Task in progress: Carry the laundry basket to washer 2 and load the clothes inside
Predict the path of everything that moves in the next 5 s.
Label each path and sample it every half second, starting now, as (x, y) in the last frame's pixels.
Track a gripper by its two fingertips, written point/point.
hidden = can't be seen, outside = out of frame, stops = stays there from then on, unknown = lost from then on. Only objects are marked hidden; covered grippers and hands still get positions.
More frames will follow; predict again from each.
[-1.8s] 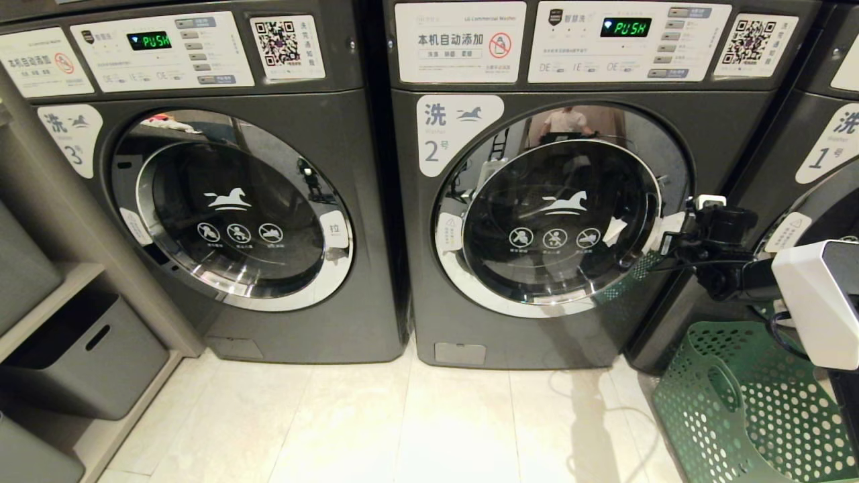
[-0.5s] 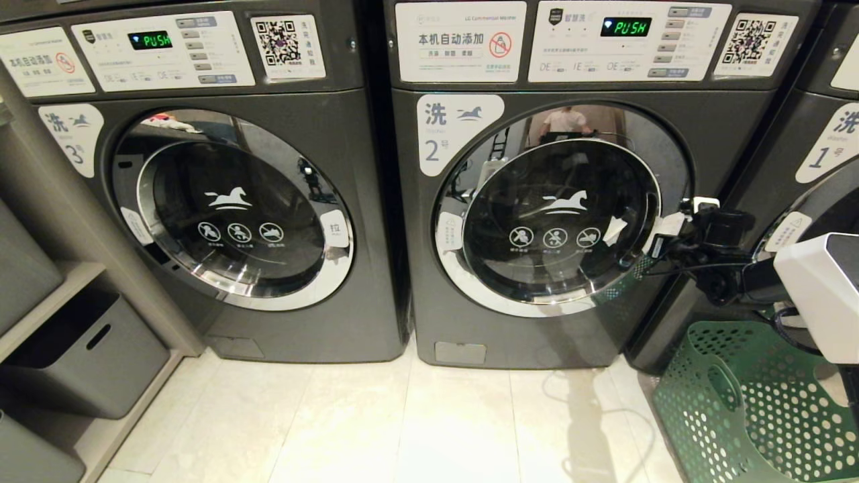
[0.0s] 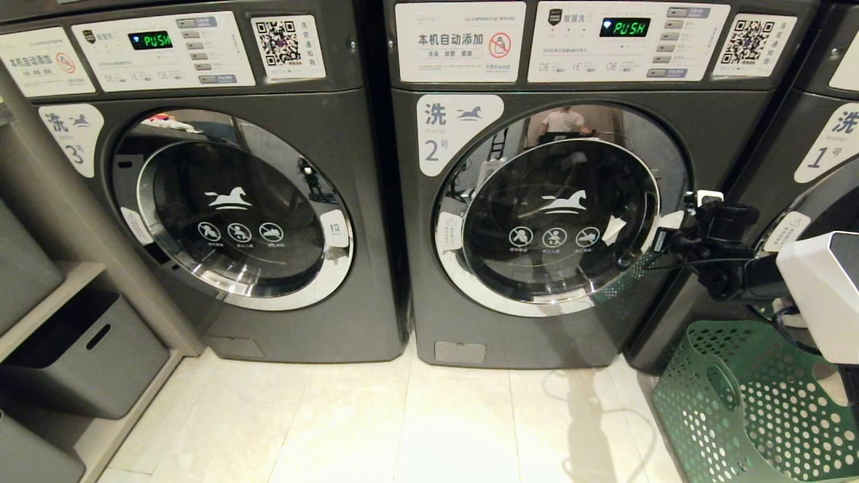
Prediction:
robot's right gripper: (665, 226)/(667, 226) (664, 227)/(666, 228) (680, 232)/(682, 232) (734, 103)/(737, 103) (776, 44)/(780, 44) (757, 10)/(760, 10) (706, 49)/(708, 49) (689, 57)/(691, 57) (689, 46)/(692, 46) (683, 52)/(686, 52) (672, 64)/(674, 64)

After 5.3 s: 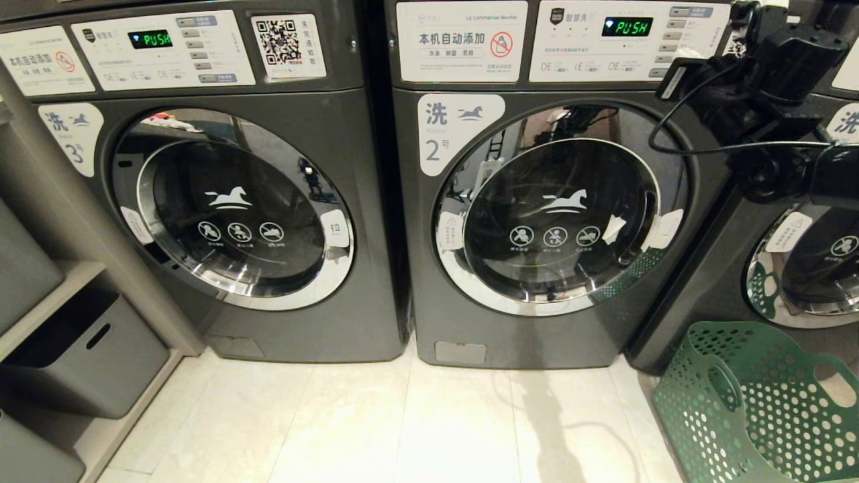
round glass washer door with chrome rim: (561, 209) (561, 209) (562, 206) (564, 202) (576, 177) stops
robot's right gripper: (680, 54)/(682, 55) (709, 83)/(712, 83) (765, 296)/(768, 296) (798, 269)/(801, 268) (793, 222)/(796, 222) (740, 92)/(743, 92) (712, 47)/(714, 47) (726, 16)/(729, 16) outside outside (714, 2)/(717, 2)

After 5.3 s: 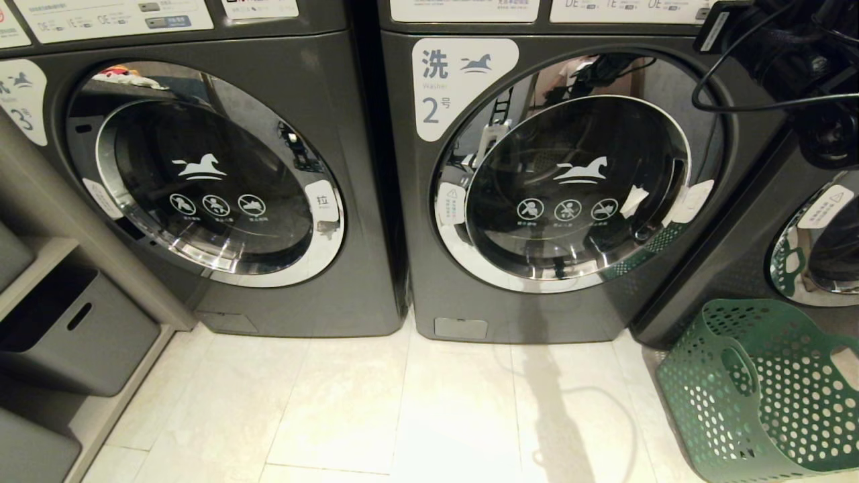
robot's right gripper: (712, 6)/(715, 6) outside outside (734, 17)/(737, 17) (736, 3)/(739, 3) (722, 6)/(725, 6) (718, 10)/(721, 10) (722, 8)/(725, 8) (722, 15)/(724, 15) (717, 30)/(720, 31) (714, 49)/(717, 49)

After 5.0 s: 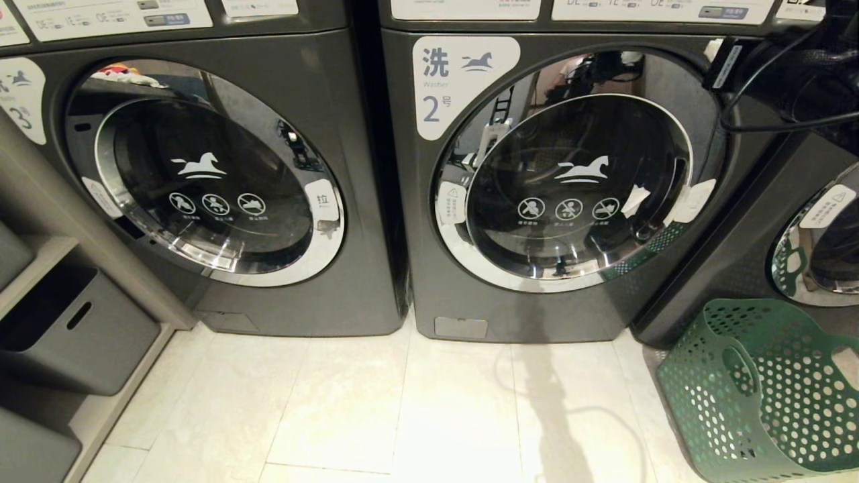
robot's right gripper: (714, 49)/(717, 49) (733, 5)/(736, 6) outside (721, 1)/(724, 1) outside outside outside outside outside outside outside

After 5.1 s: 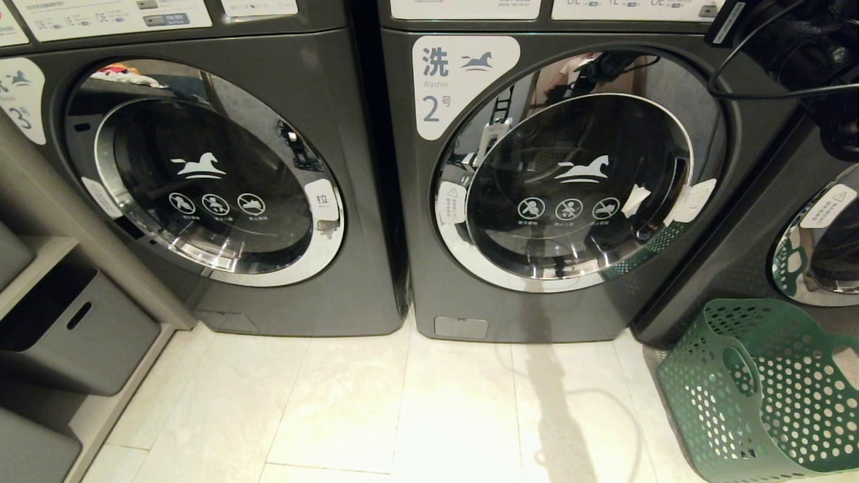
robot's right gripper: outside outside (705, 129)/(707, 129) (741, 191)/(744, 190) (749, 171)/(752, 171) (763, 75)/(766, 75) (752, 42)/(755, 42) (763, 5)/(766, 5) outside outside outside

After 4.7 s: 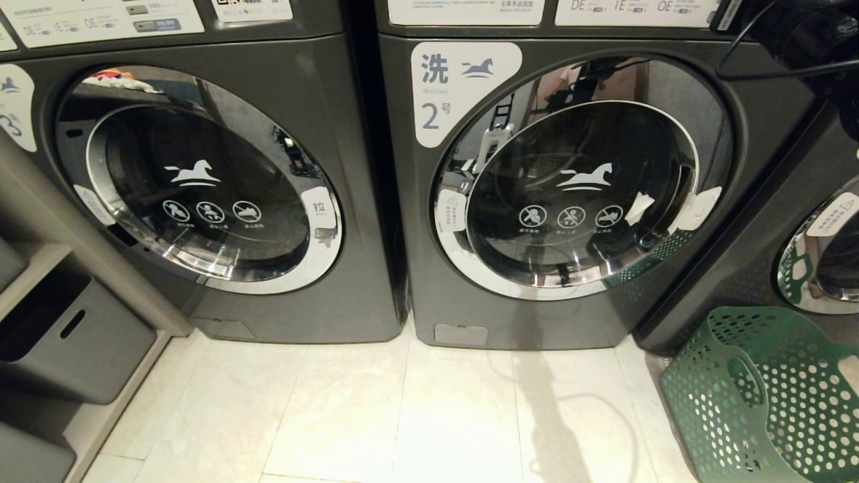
robot's right gripper: outside outside outside (736, 20)/(739, 21) (736, 19)/(739, 19) (732, 17)/(735, 17) (722, 25)/(725, 26) (722, 19)/(725, 19) (720, 26)/(723, 26) (730, 71)/(733, 71) (725, 274)/(728, 274)

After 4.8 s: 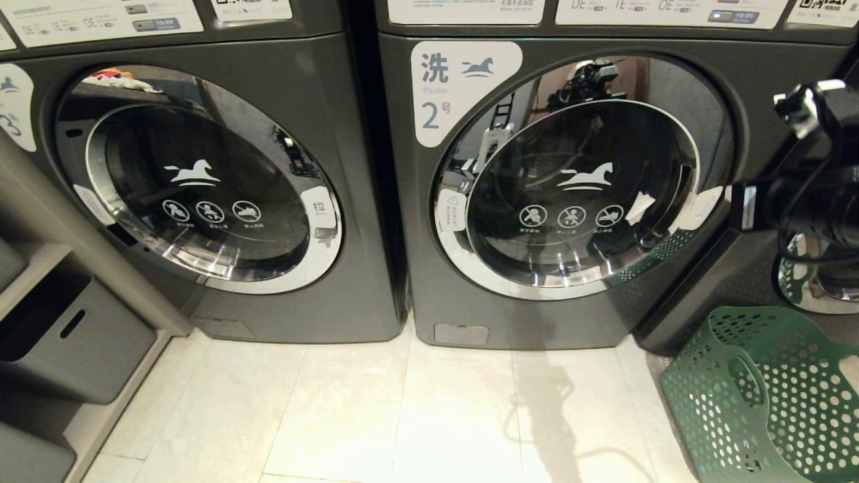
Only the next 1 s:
robot's right gripper: (729, 189)/(732, 189) (730, 403)/(733, 402) outside

